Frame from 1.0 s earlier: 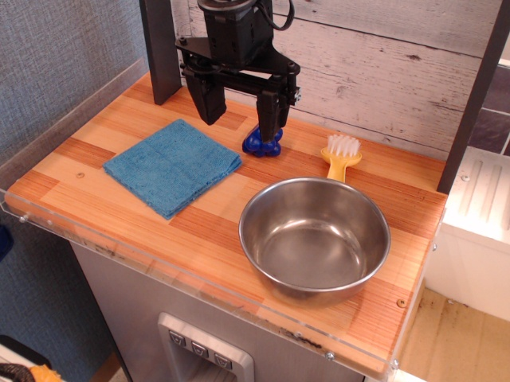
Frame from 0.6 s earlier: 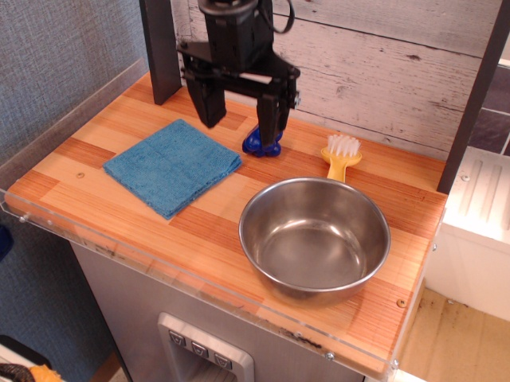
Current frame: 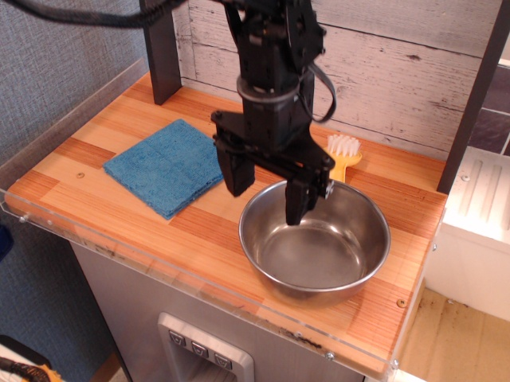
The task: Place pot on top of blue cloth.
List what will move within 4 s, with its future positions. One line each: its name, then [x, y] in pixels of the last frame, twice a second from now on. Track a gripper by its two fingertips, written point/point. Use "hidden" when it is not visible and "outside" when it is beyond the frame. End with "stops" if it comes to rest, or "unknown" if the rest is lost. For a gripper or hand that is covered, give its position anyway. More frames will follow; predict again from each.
stainless steel pot: [315, 241] [317, 242] [326, 245] [332, 240] [243, 149] [172, 140] [170, 146] stops
black robot gripper: [237, 195]/[293, 224] [229, 226]/[277, 253] [241, 239]/[264, 252] [252, 224]/[266, 231] [167, 149]/[176, 154] [107, 146]/[119, 150] [109, 152]/[121, 156] [97, 147]/[134, 151] [116, 120]/[168, 133]

